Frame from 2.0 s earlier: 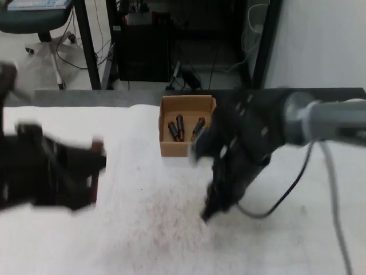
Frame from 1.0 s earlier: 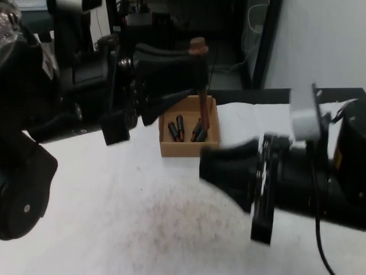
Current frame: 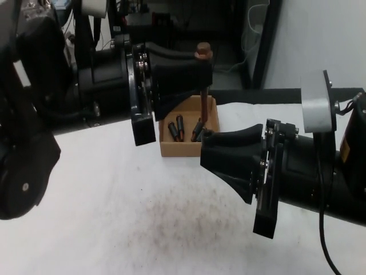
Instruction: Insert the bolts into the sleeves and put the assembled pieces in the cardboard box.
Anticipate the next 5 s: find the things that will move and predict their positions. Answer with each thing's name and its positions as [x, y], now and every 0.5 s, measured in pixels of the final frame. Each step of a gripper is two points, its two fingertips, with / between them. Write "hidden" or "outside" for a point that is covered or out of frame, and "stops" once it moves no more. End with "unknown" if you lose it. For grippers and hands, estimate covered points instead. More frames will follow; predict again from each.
rusty bolt: [204, 84] [216, 97] [215, 96] [214, 95] [213, 94] [213, 94] [212, 92] [212, 98] [220, 112] [223, 123] [222, 125]
black sleeve: [208, 145] [208, 146] [209, 147] [209, 144] [210, 145] [210, 143] [211, 140] [212, 130] [218, 120] [222, 119] [221, 122]
left gripper: [210, 75]/[209, 64] [224, 91]/[222, 79] [222, 89]/[221, 77] [222, 88]/[221, 76] [221, 87]/[219, 75] [220, 87]/[219, 76] [219, 85]/[218, 73] [220, 92]/[218, 80] [225, 105]/[216, 89] [221, 103]/[211, 86] [200, 59]/[194, 46]
right gripper: [202, 155]/[205, 140] [202, 155]/[205, 140] [203, 157]/[206, 142] [203, 154]/[206, 138] [204, 155]/[207, 139] [205, 152]/[208, 137] [205, 150]/[208, 135] [205, 140]/[209, 124] [211, 127]/[216, 112] [214, 125]/[219, 111] [214, 128]/[218, 114]

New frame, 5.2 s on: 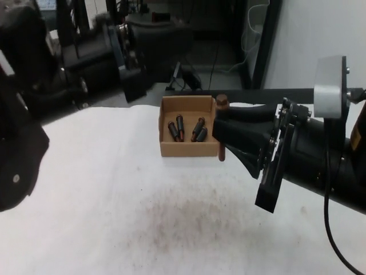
rusty bolt: [222, 127] [230, 108] [197, 78] [196, 96] [192, 112] [187, 124] stops
black sleeve: [221, 124] [230, 104] [196, 76] [195, 93] [192, 108] [187, 120] stops
left gripper: [192, 41]/[186, 29] [143, 34]/[140, 23] [110, 190]/[97, 172] [111, 204]/[97, 185] [111, 208]/[96, 188] [109, 197]/[90, 177] [91, 192]/[69, 172] [71, 242]/[50, 211] [67, 251]/[46, 218] [69, 258]/[47, 227] [73, 274]/[49, 253]
right gripper: [214, 129]/[218, 116] [222, 107]/[224, 97] [187, 76]/[191, 69] [190, 94]/[194, 88] [194, 100]/[200, 94] [203, 88]/[212, 79] [255, 102]/[254, 82] [320, 164]/[324, 152] [332, 179]/[337, 168] [333, 195]/[334, 174] [334, 256]/[324, 194]

